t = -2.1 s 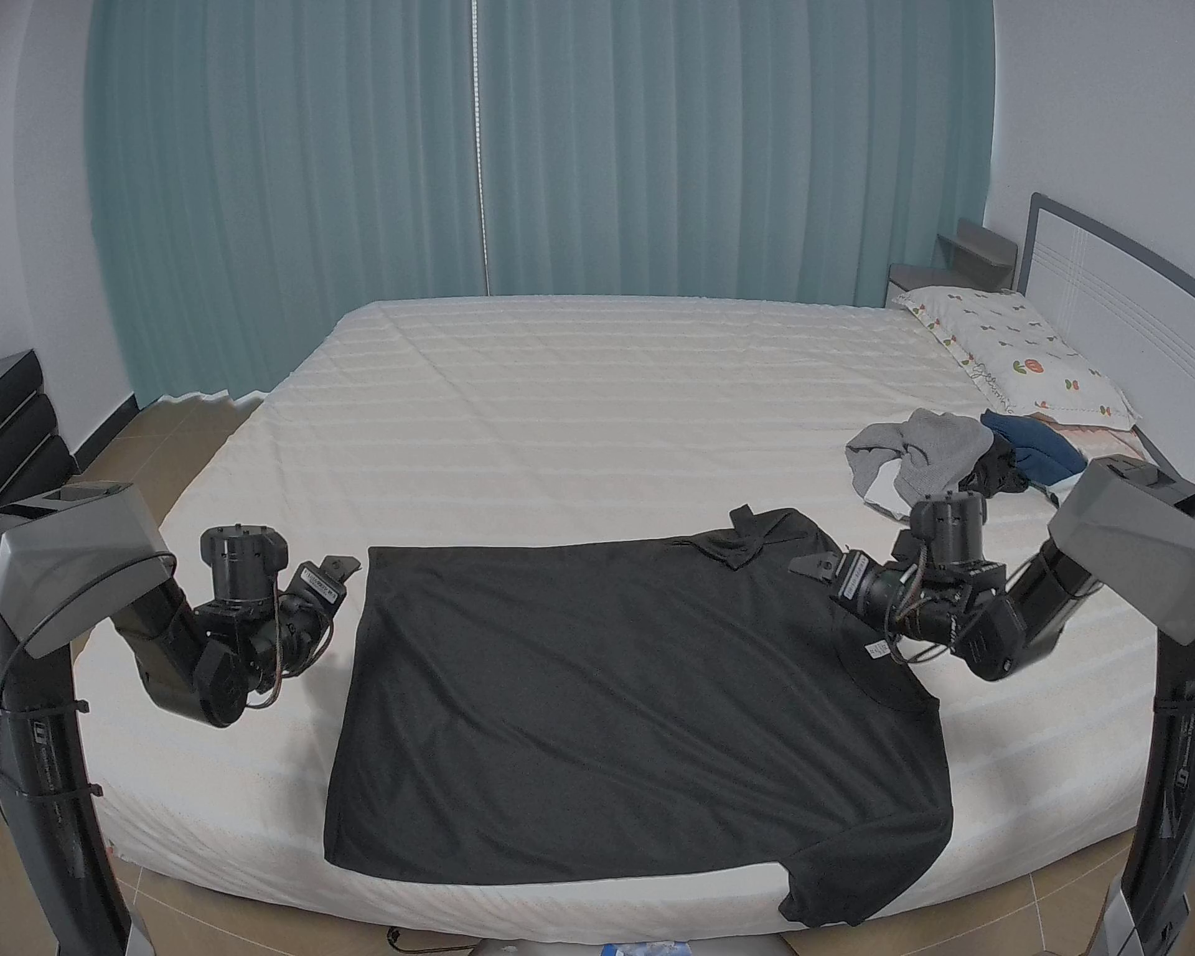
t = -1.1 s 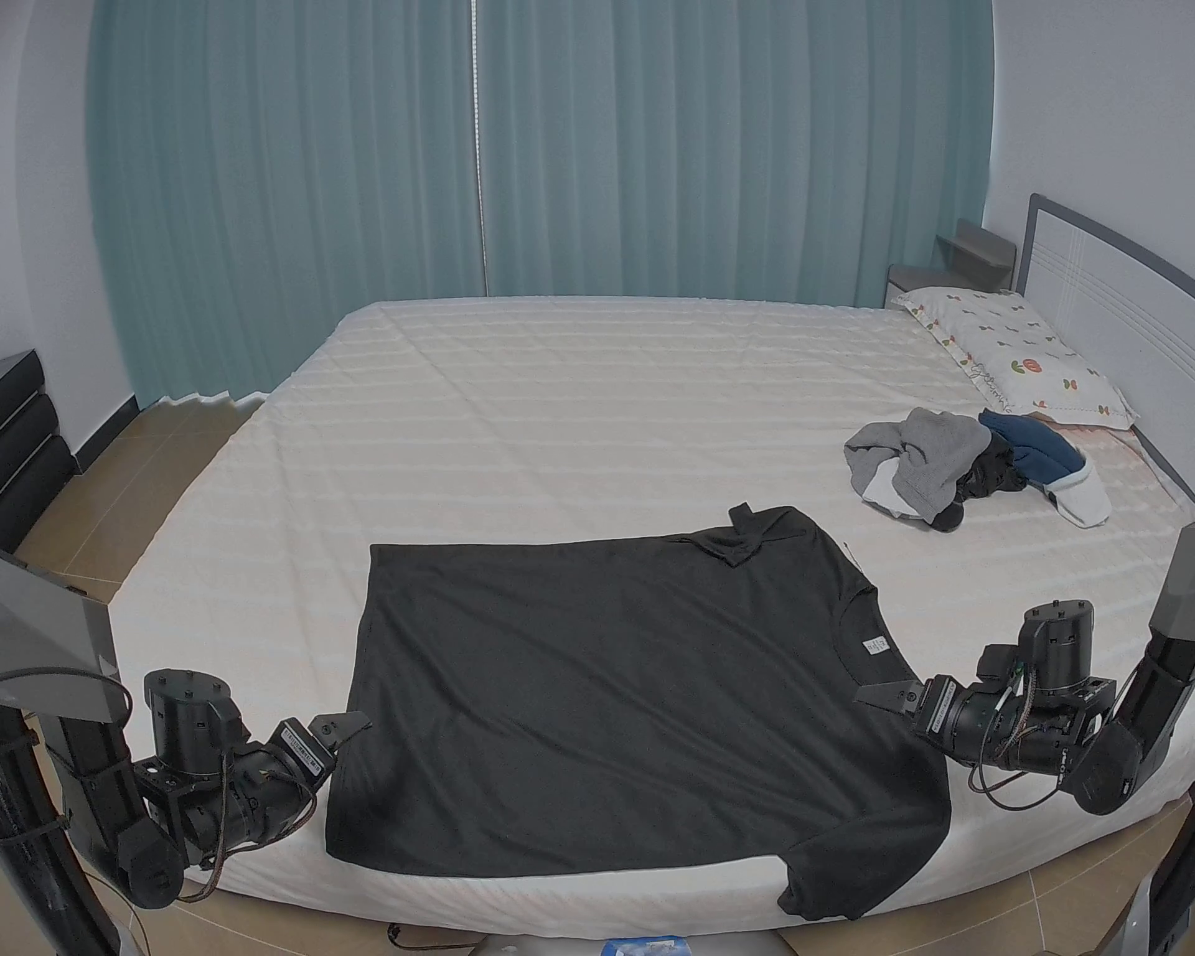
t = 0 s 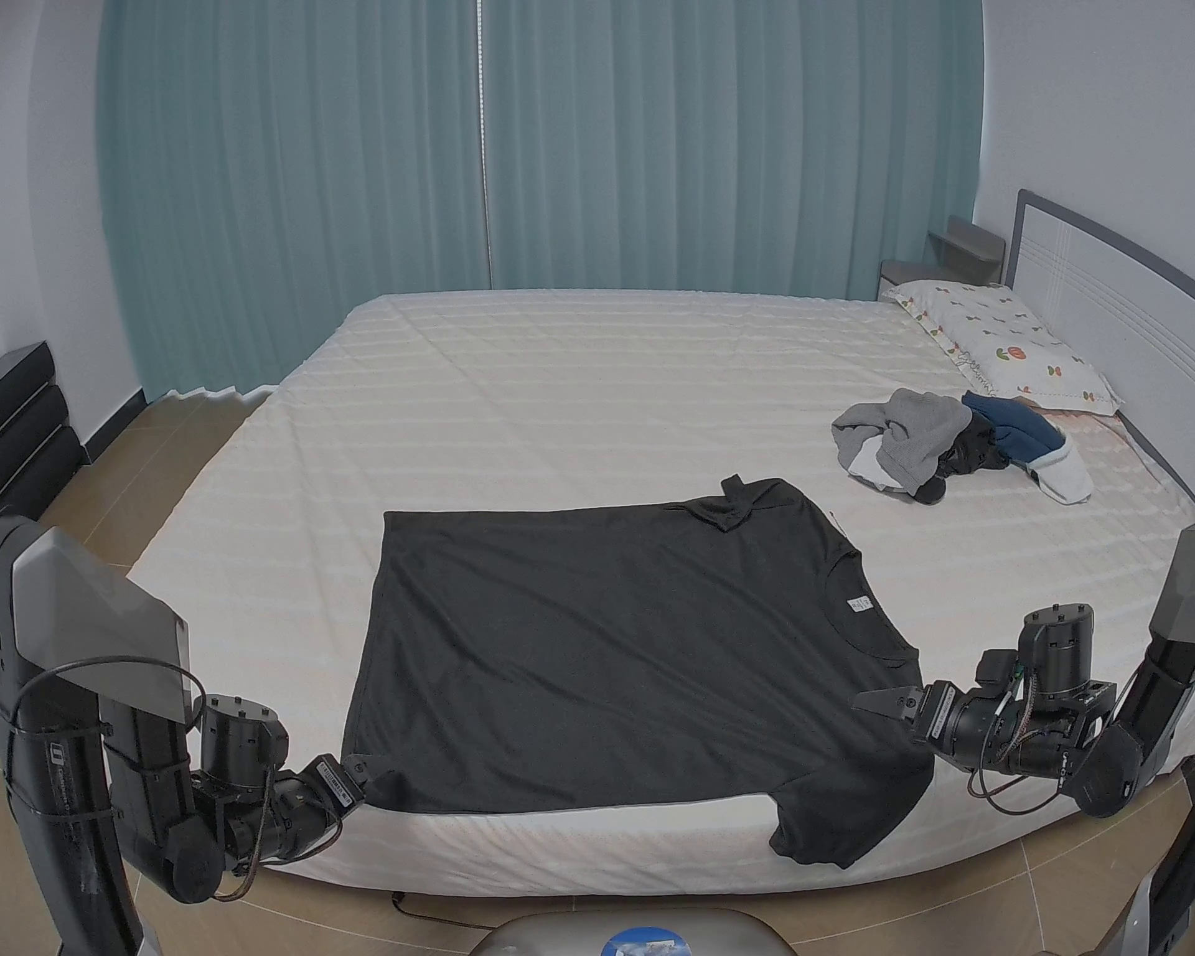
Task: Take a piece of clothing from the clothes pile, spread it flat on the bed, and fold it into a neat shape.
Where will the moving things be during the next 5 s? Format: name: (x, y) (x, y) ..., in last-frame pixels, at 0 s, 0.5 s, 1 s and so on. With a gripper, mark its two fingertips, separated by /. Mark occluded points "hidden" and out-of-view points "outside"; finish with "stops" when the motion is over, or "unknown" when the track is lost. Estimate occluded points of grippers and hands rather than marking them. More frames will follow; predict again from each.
robot's left gripper: (333, 810)/(389, 763) (339, 795)/(396, 750) (337, 784)/(390, 748) (350, 788)/(408, 758) (367, 778)/(385, 769) (352, 788)/(356, 786) (338, 788)/(342, 786) (336, 768)/(340, 765) stops
robot's right gripper: (861, 692)/(911, 726) (861, 690)/(911, 724) (862, 688)/(912, 723) (862, 689)/(912, 724) (861, 691)/(911, 726) (869, 690)/(919, 726) (888, 699)/(937, 736) (889, 701)/(937, 738) (905, 707)/(907, 709) (893, 663)/(895, 665) (883, 657)/(926, 693)

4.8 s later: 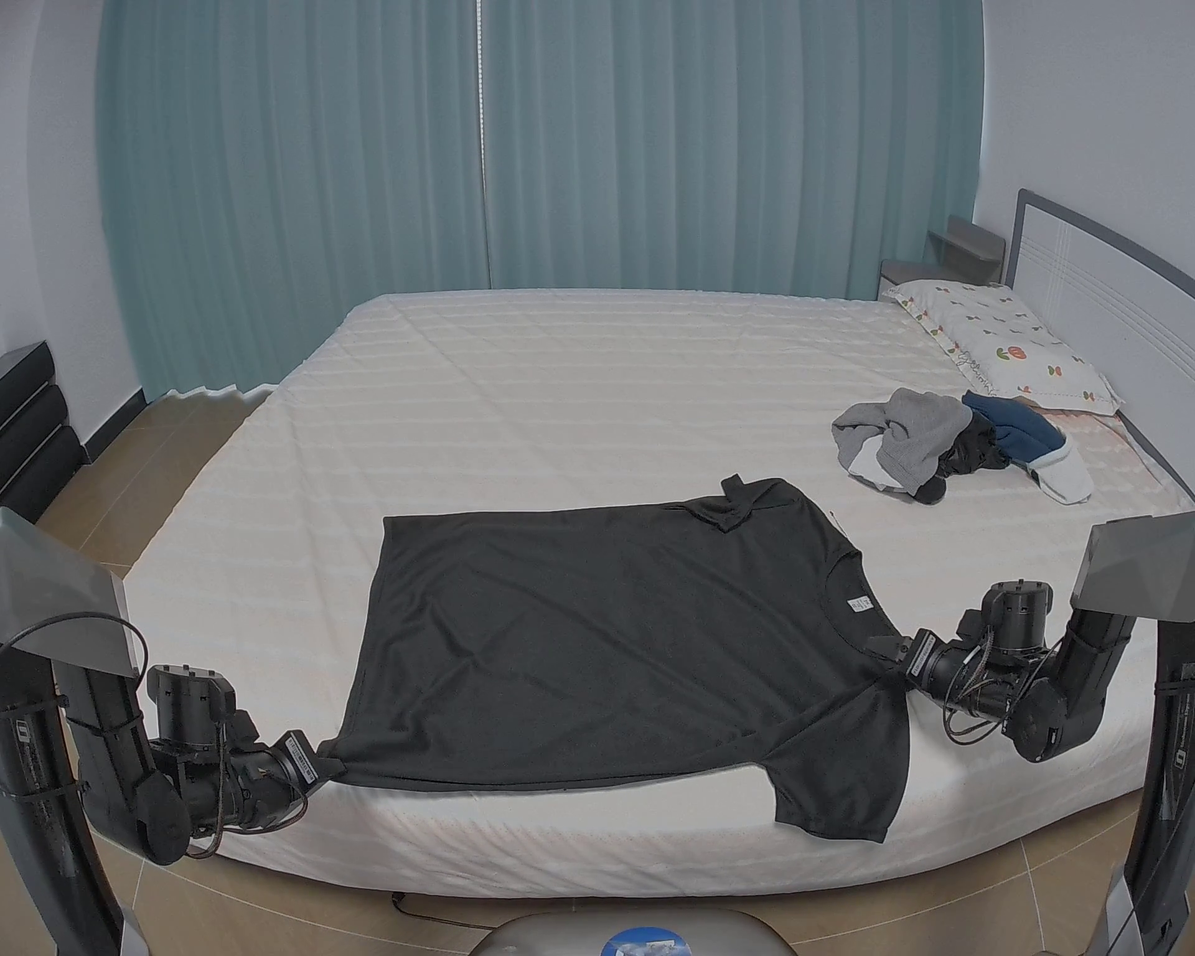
black T-shirt: (631, 650) (631, 650) (631, 650) (631, 650) (633, 656) (635, 669) (634, 690) (632, 696) (631, 682) (630, 668) (629, 660)
robot's left gripper: (337, 770)/(341, 767) (338, 772)/(342, 769) (338, 773)/(342, 770) (338, 772)/(341, 770) (331, 770)/(335, 767) (320, 785)/(325, 783) (305, 811)/(310, 810) (293, 859)/(298, 860) (282, 819)/(287, 819) (278, 733)/(283, 731) (283, 719)/(287, 717)
robot's right gripper: (873, 633)/(912, 664) (887, 705)/(932, 733) (863, 733)/(909, 754) (883, 755)/(892, 758) (912, 777)/(914, 777) (923, 815)/(926, 816) (943, 830)/(946, 830) (955, 848)/(959, 848) (965, 812)/(969, 812) (964, 719)/(968, 719) (959, 683)/(962, 684)

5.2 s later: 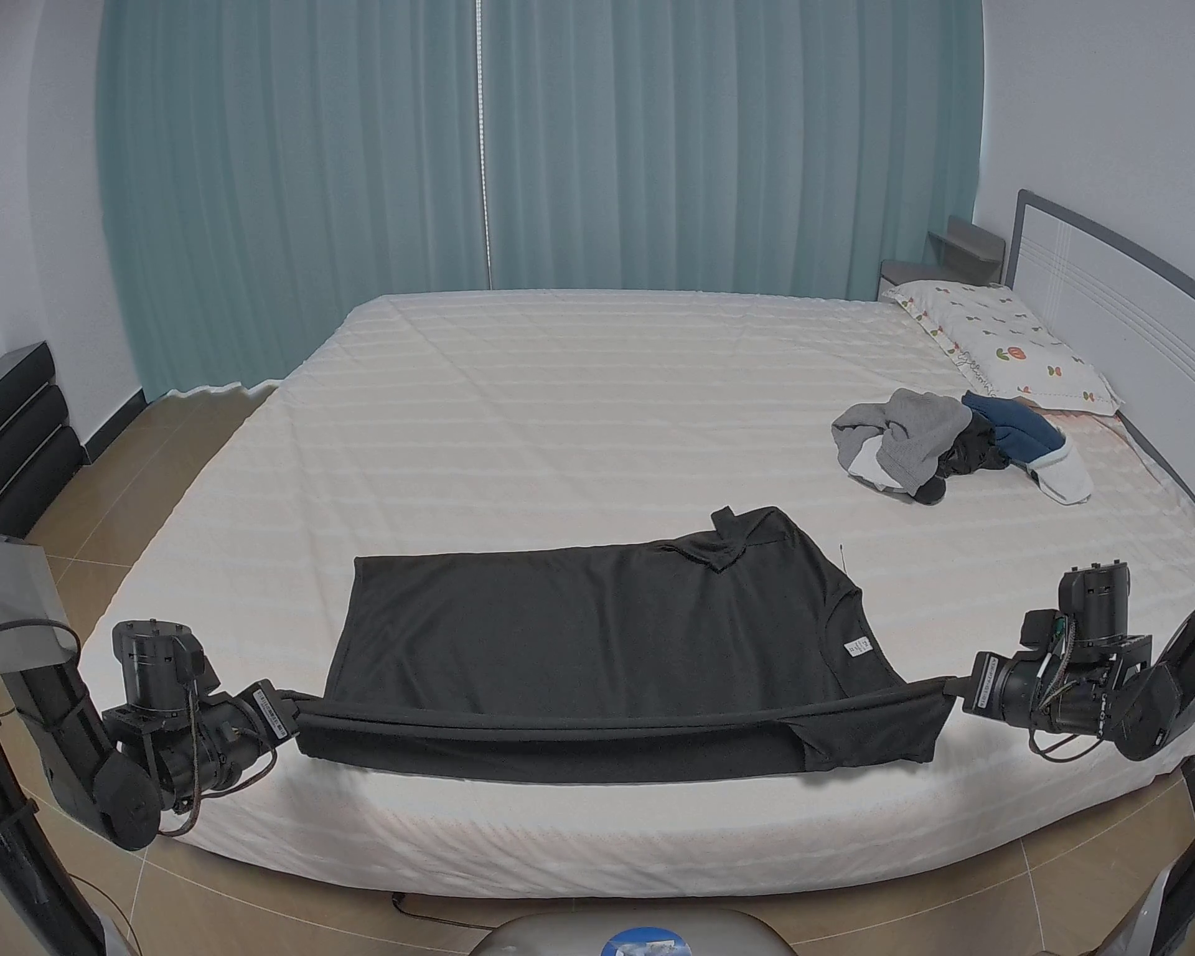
black T-shirt: (629, 659) (627, 659) (626, 659) (625, 659) (621, 660) (606, 663) (591, 667) (584, 674) (582, 684) (581, 694) (581, 698)
robot's left gripper: (286, 708)/(291, 705) (303, 698)/(307, 695) (314, 689)/(318, 686) (301, 711)/(345, 671) (293, 719)/(337, 660) (296, 729)/(339, 667) (289, 718)/(331, 654) (274, 718)/(321, 660) (273, 769)/(333, 724) (289, 767)/(346, 720) (294, 710)/(332, 642)
robot's right gripper: (951, 676)/(954, 677) (930, 666)/(934, 667) (915, 668)/(918, 670) (883, 653)/(929, 677) (884, 643)/(932, 684) (890, 642)/(937, 686) (884, 647)/(931, 690) (880, 652)/(929, 694) (878, 654)/(926, 695) stops

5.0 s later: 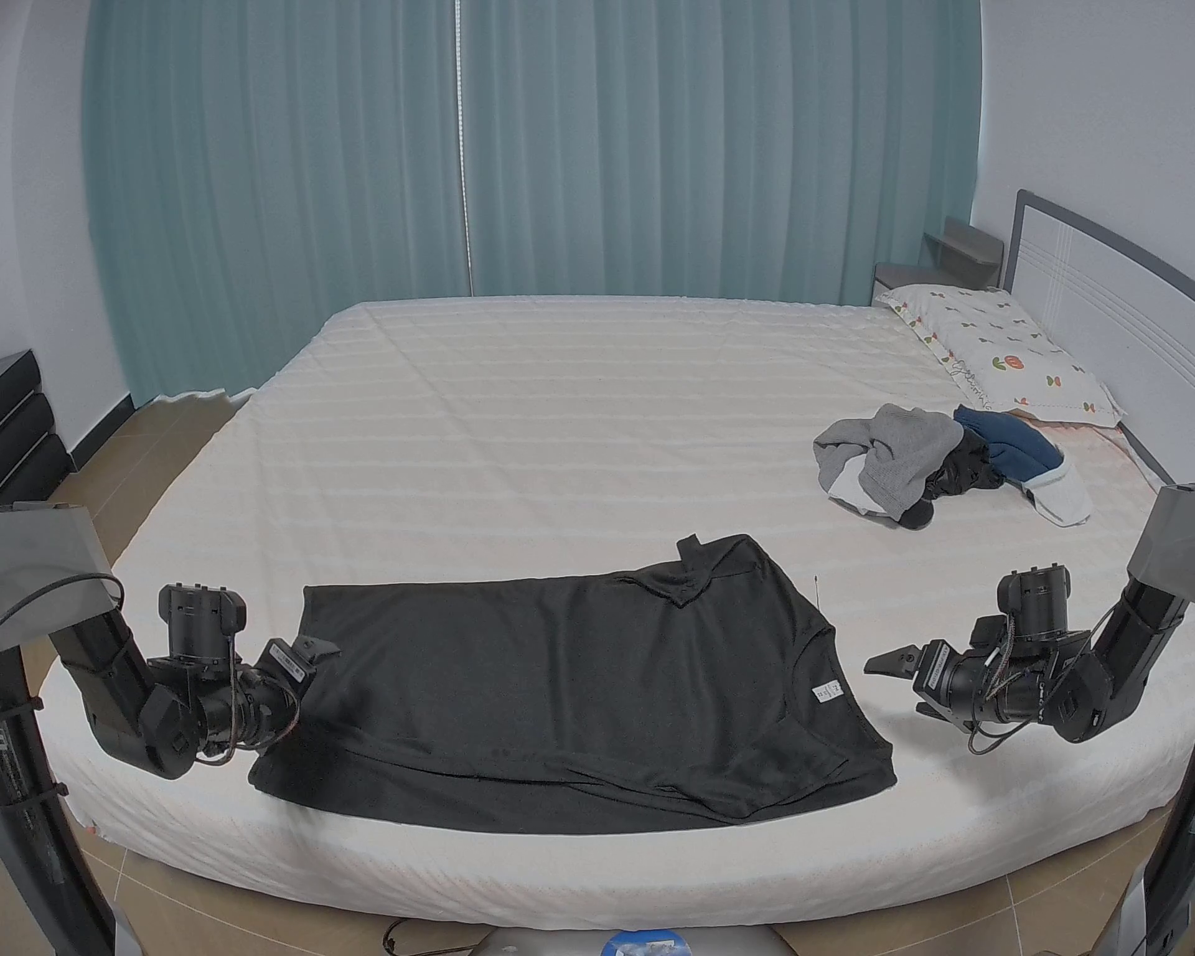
robot's left gripper: (294, 710)/(332, 642) (276, 671)/(302, 600) (285, 704)/(323, 645) (278, 714)/(320, 660) (285, 716)/(314, 682) (292, 719)/(295, 716) stops
robot's right gripper: (870, 659)/(920, 699) (869, 656)/(919, 696) (867, 659)/(917, 698) (865, 659)/(915, 698) (863, 660)/(914, 699) (824, 662)/(878, 697) (777, 668)/(829, 697) (756, 695)/(810, 718) (796, 708)/(799, 709) (820, 686)/(823, 688) (835, 673)/(838, 674)

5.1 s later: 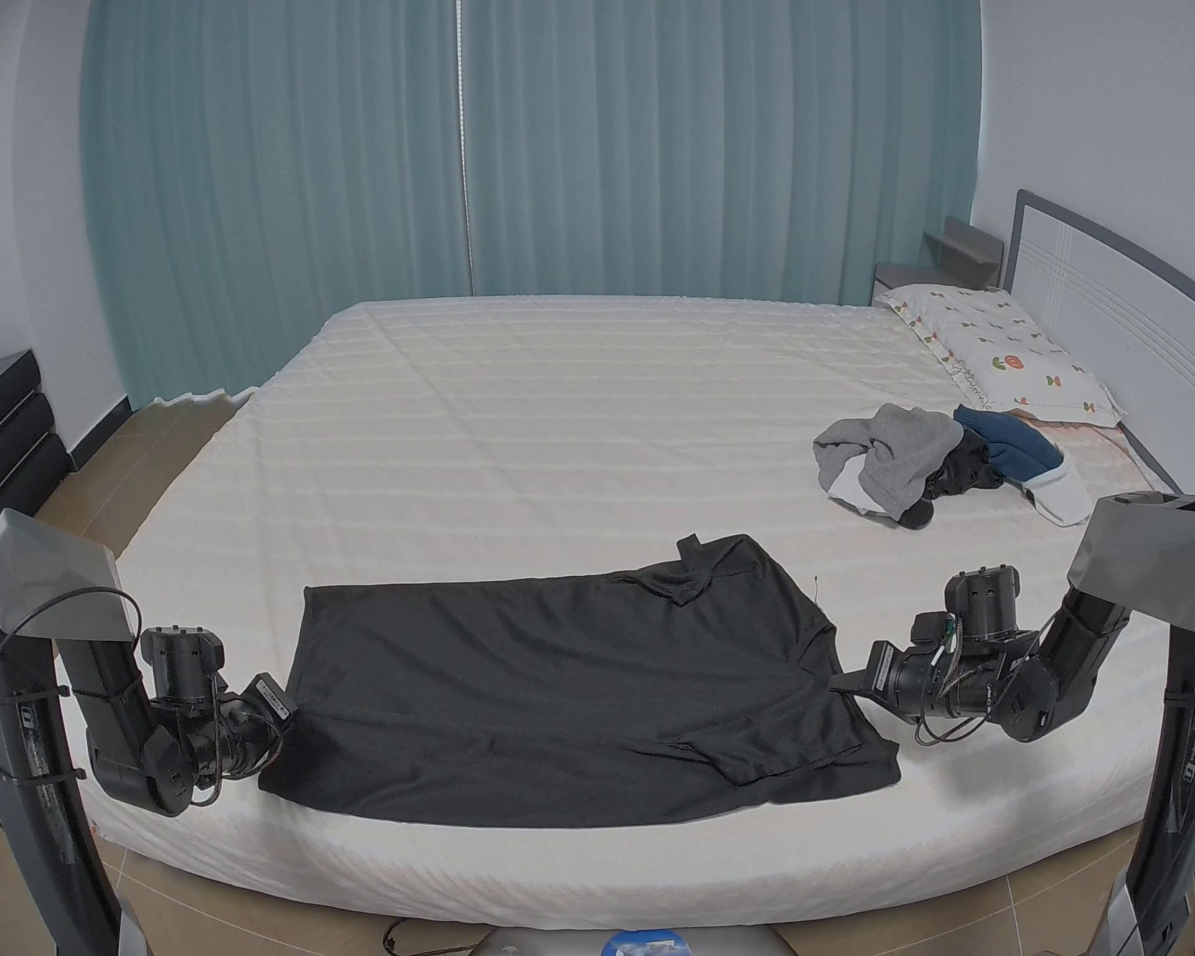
robot's left gripper: (291, 710)/(293, 708) (291, 714)/(294, 711) (291, 715)/(294, 712) (292, 715)/(295, 712) (293, 715)/(295, 713) (293, 717)/(296, 714) (293, 717)/(296, 715) (292, 716)/(295, 713) (277, 701)/(279, 699) (267, 694)/(270, 691) (259, 690)/(262, 688)
robot's right gripper: (836, 674)/(838, 675) (822, 686)/(828, 689) (806, 645)/(855, 675) (751, 654)/(802, 674) (764, 667)/(813, 689) (779, 683)/(827, 704) (802, 696)/(815, 702) (825, 688)/(828, 689) (856, 662)/(859, 664) (873, 656)/(875, 657) (900, 658)/(903, 659)

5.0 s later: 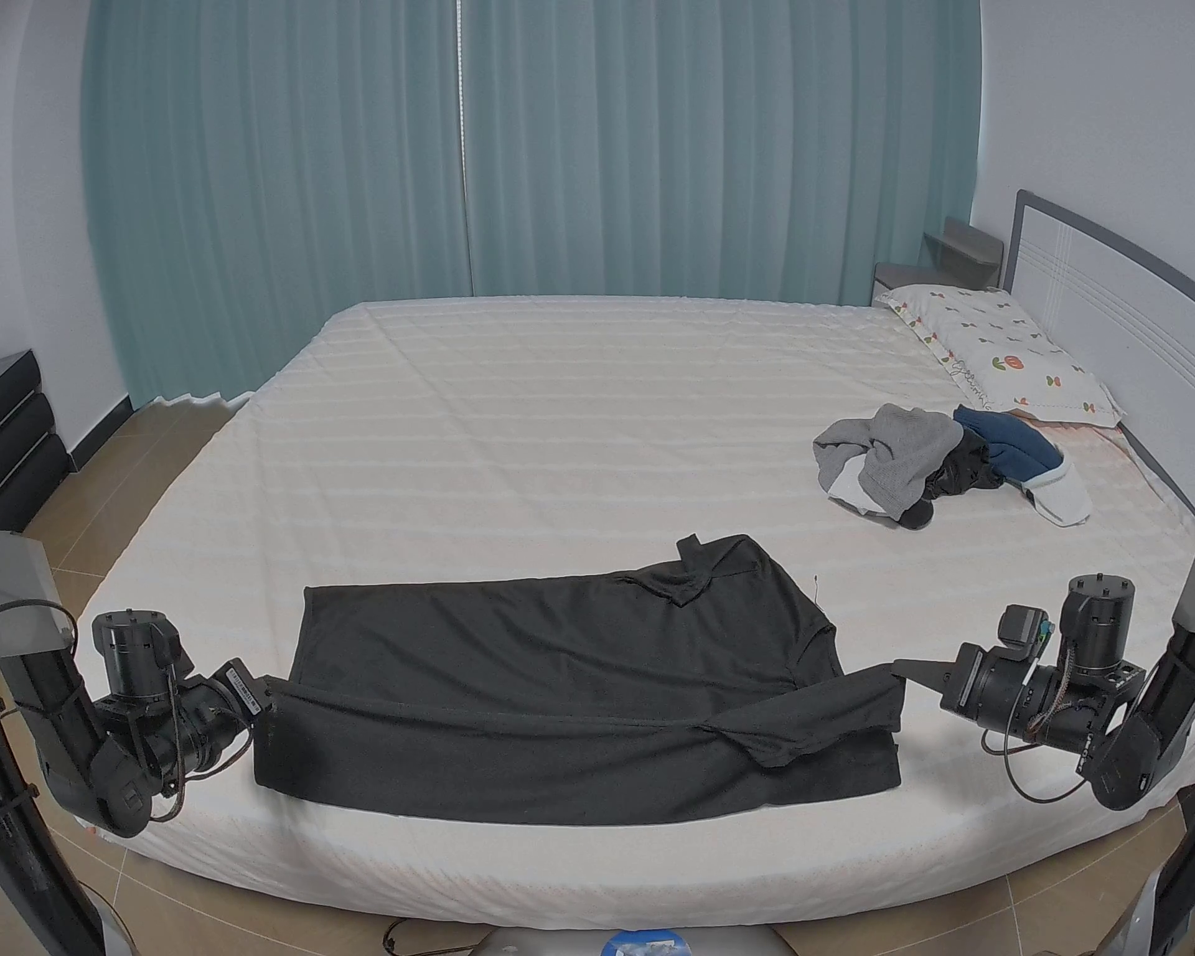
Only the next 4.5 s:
black T-shirt: (583, 693) (583, 696) (583, 696) (583, 694) (583, 693) (583, 693) (583, 693) (583, 684) (583, 670) (583, 669)
robot's left gripper: (259, 690)/(262, 688) (252, 702)/(256, 700) (265, 710)/(268, 708) (276, 711)/(279, 709) (284, 709)/(287, 706) (267, 737)/(311, 689) (250, 727)/(289, 668) (278, 783)/(303, 714) stops
robot's right gripper: (900, 658)/(903, 659) (914, 684)/(916, 684) (892, 677)/(895, 678) (865, 662)/(868, 664) (844, 662)/(846, 663) (816, 654)/(862, 683) (773, 664)/(816, 713) (756, 694)/(801, 745) (749, 660)/(791, 716) (742, 653)/(786, 708)

